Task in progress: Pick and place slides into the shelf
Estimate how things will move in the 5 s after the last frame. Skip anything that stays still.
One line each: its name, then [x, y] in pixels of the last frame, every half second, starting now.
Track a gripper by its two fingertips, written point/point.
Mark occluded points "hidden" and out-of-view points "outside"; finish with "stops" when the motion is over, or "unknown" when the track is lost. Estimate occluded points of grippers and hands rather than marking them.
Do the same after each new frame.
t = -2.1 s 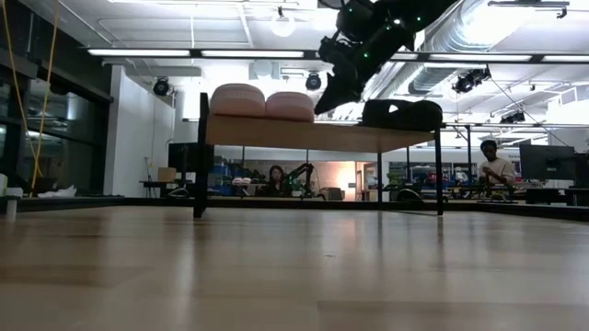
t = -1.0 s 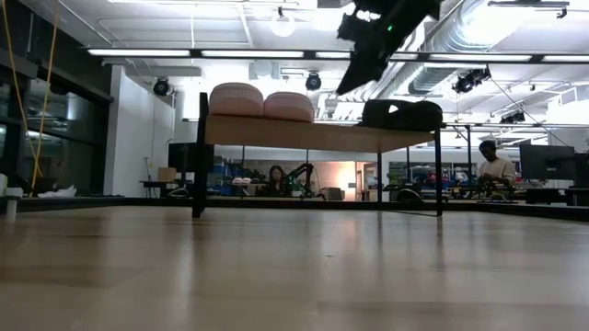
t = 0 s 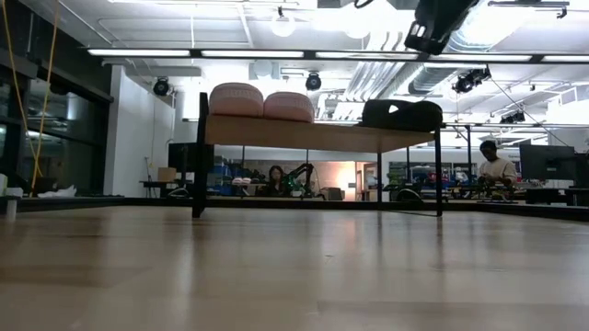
robot's right gripper: [438, 38]/[438, 38] [500, 1]/[500, 1] outside outside outside outside outside outside outside outside outside

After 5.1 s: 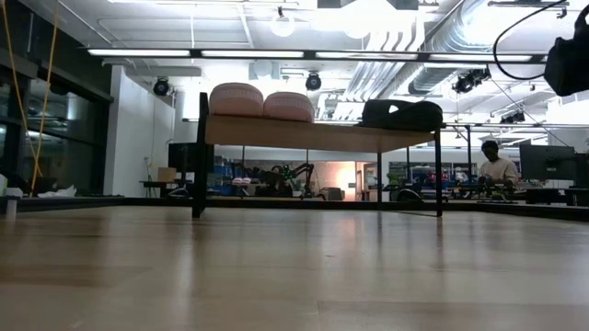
black slide sandal: hidden hidden hidden hidden hidden [580, 138] [433, 81] [359, 36] [276, 8] [275, 12] [302, 23]

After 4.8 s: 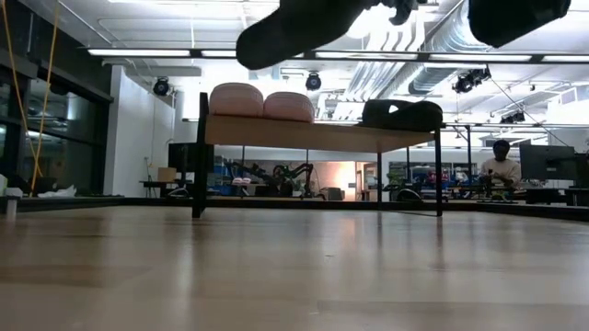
black slide sandal: [302, 26] [302, 18] [318, 50] [331, 74] [327, 71] [331, 76] [332, 83] [327, 82] [318, 78] [319, 78] [301, 77]
robot's right gripper: outside outside [325, 14]/[325, 14] [329, 52]/[329, 52] [323, 50]/[323, 50] [325, 54]/[325, 54] [336, 77]/[336, 77] [314, 76]/[314, 76] [302, 70]/[305, 71] [294, 65]/[308, 73] [289, 37]/[308, 55]

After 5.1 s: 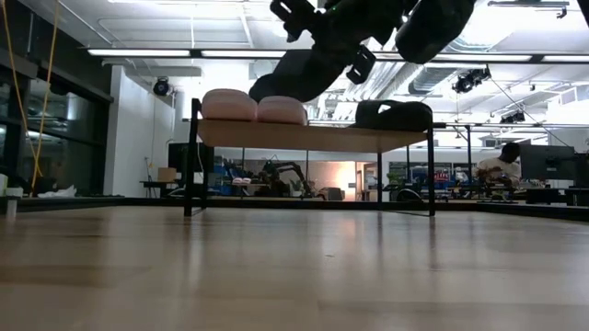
black slide sandal: [296, 76] [294, 73] [289, 72] [285, 71] [281, 70] [283, 70] [284, 71] [286, 70] [287, 69] [285, 68] [271, 51]
robot's left gripper: outside outside outside outside [277, 5]/outside [271, 26]/[273, 4] [267, 47]/[267, 24] [277, 53]/[276, 30] [282, 41]/[282, 36] [281, 39]/[281, 38] [266, 17]/[266, 17]
robot's right gripper: [289, 37]/[309, 55] [282, 29]/[301, 49] [275, 25]/[293, 45] [272, 23]/[291, 42] [272, 25]/[291, 41] [283, 33]/[304, 45] [280, 31]/[302, 43] [278, 28]/[299, 41] [277, 26]/[298, 39] [282, 23]/[306, 32] outside

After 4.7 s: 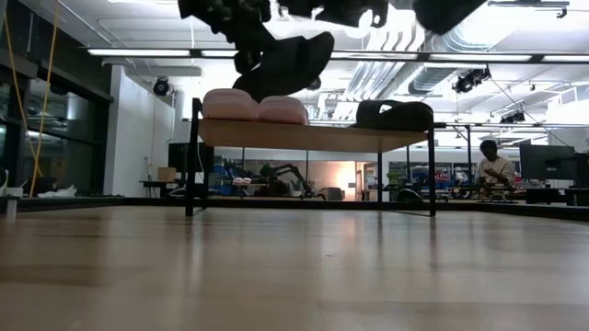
black slide sandal: [284, 68] [262, 40] [232, 28] [202, 12] [191, 6] [192, 3] [195, 4] [195, 3] [198, 3] [204, 5] [233, 13]
robot's left gripper: [279, 37]/[279, 36] [257, 7]/[257, 7] outside outside outside outside outside outside outside outside outside
robot's right gripper: [290, 11]/[314, 17] outside outside outside outside outside outside outside outside outside outside

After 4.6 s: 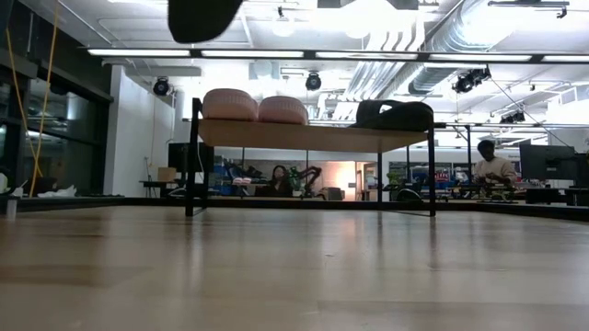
black slide sandal: [205, 6] [240, 15] [274, 25] [304, 36] [314, 54] [323, 72] [333, 87] [339, 90] [342, 98] [341, 106] [340, 114]
robot's right gripper: outside outside outside outside [328, 39]/[328, 39] [335, 56]/[335, 55] [349, 70]/[349, 70] [358, 72]/[358, 72] [362, 85]/[361, 85] [357, 106]/[355, 106] [363, 105]/[354, 106]

